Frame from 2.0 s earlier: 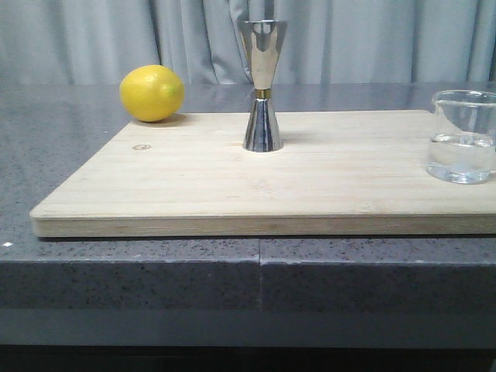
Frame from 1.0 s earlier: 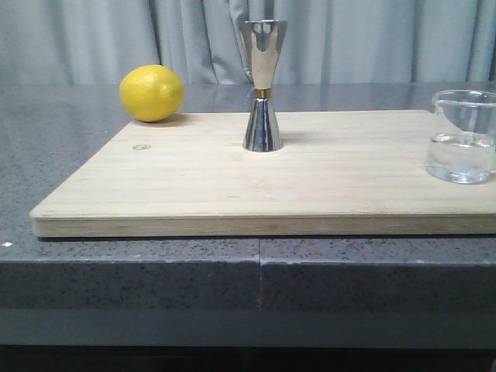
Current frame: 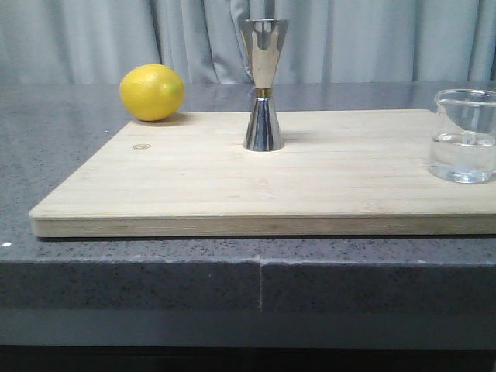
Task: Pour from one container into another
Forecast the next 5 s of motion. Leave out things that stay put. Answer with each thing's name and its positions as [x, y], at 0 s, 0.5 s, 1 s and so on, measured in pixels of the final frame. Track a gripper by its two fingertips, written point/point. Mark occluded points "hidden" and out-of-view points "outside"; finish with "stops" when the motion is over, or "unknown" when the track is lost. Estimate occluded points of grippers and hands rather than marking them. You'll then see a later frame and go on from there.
robot's left gripper: outside outside outside [147, 33]/[202, 28] [235, 88]/[284, 87] [265, 87]/[312, 88] [272, 81]/[315, 83] [260, 79]/[298, 81] [269, 82]/[292, 84] [272, 82]/[289, 83] [274, 83]/[288, 84]

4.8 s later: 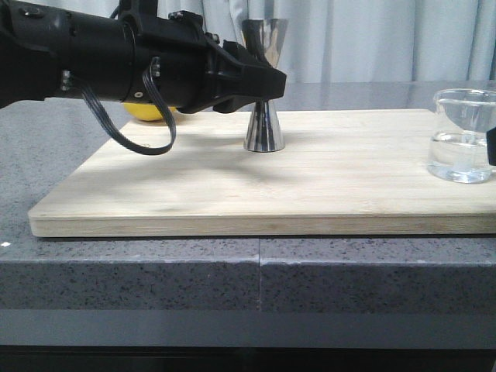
steel double-cone jigger: [264, 84] [267, 81] [271, 75] [282, 65] [291, 45] [299, 38] [309, 38] [315, 38] stops
small clear glass beaker: [463, 136] [463, 136] [463, 136] [463, 136] [463, 136] [461, 136] [459, 135] [456, 129] [452, 116] [442, 96] [444, 16]
robot's left gripper: [274, 83]/[288, 84] [276, 81]/[289, 82] [282, 75]/[295, 76] [293, 67]/[306, 67] [302, 38]/[315, 38] [310, 36]/[323, 36] [323, 38]/[336, 38] [336, 39]/[347, 38] [340, 42]/[351, 41] stops
robot's right gripper: outside outside outside [493, 152]/outside [445, 162]/outside [426, 152]/[480, 138] [409, 150]/[462, 137] [404, 145]/[449, 136] [408, 128]/[444, 122] [398, 101]/[434, 95] [402, 5]/outside

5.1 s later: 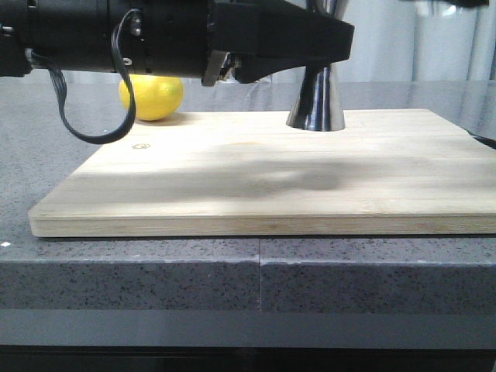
steel double-cone jigger: [319, 36] [322, 30] [322, 29] [325, 24] [325, 24] [325, 25] stops
robot's left gripper: [341, 41]/[351, 40] [343, 35]/[353, 33] [344, 33]/[354, 32] [347, 27]/[356, 25] [348, 28]/[357, 26] [349, 28]/[359, 26] stops

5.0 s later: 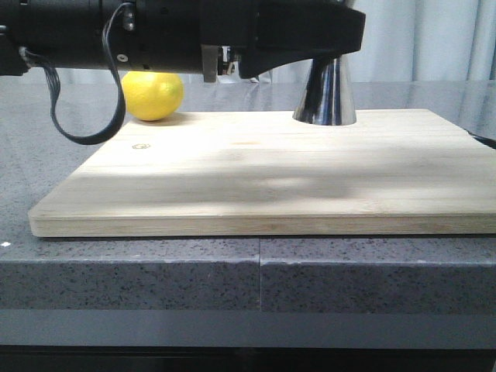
small clear glass beaker: hidden hidden hidden hidden hidden hidden hidden hidden hidden [435, 9] [412, 55]
robot's right gripper: outside outside outside outside outside outside outside outside outside [399, 11]/outside [373, 69]/[401, 57]

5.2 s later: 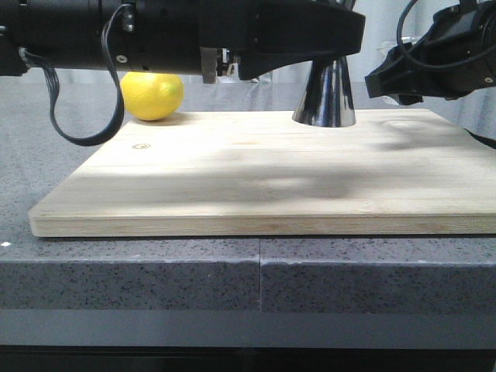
steel double-cone jigger: [328, 29] [328, 29] [328, 29] [328, 29] [328, 29] [325, 25] [320, 20] [279, 34] [248, 62] [250, 85] [250, 86]
small clear glass beaker: [402, 73] [401, 96] stops
robot's left gripper: [353, 32]/[362, 30] [353, 32]/[362, 30] [353, 32]/[362, 30] [353, 32]/[362, 30] [353, 32]/[362, 30] [353, 32]/[362, 30] [342, 18]/[352, 18] [271, 29]/[278, 28] [262, 77]/[269, 77] [263, 92]/[270, 93] [264, 93]/[272, 94]
robot's right gripper: [375, 81]/[404, 71] [372, 105]/[401, 97] [370, 106]/[399, 99] [372, 107]/[403, 101] [369, 111]/[411, 103] [383, 38]/[430, 30] outside outside outside outside outside

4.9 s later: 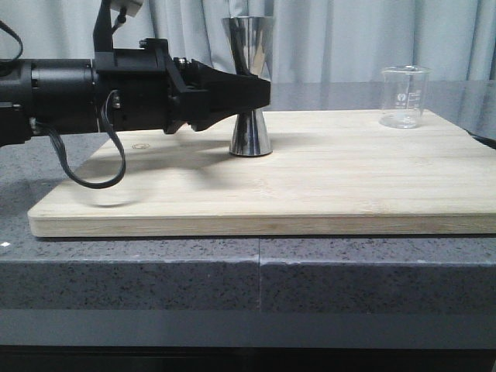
robot's left gripper: [264, 93]/[271, 94] [263, 93]/[275, 96] [251, 97]/[267, 102] [234, 105]/[247, 110] [182, 27]/[192, 20] outside outside outside stops

